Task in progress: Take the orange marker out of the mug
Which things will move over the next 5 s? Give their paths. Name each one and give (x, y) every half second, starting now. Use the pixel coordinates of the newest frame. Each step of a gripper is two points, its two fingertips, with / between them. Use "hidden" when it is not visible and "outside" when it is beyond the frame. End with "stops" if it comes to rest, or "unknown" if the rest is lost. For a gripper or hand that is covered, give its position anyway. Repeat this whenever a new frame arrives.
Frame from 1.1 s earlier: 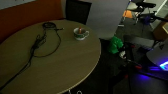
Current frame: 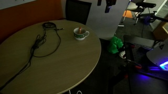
orange marker: (80, 32) (80, 32) (80, 32) (80, 32) (80, 32) (80, 32) (80, 32) (80, 32) (80, 31) (82, 33) (85, 36)
gripper: (99, 6)/(106, 12) (94, 13)/(101, 20) (93, 15)/(101, 21) (84, 23)/(93, 28) (79, 28)/(87, 31) (78, 30)/(83, 32) (77, 32)/(82, 33) (79, 32)/(81, 32) (79, 31)/(81, 31) (80, 22)/(81, 22) (84, 27)/(86, 27)

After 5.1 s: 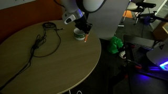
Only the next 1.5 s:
orange marker: (86, 37) (83, 48) (82, 52) (82, 53)
gripper: (86, 33)/(88, 33) (84, 44)/(85, 45) (81, 48)/(83, 49) (81, 40)/(88, 43)

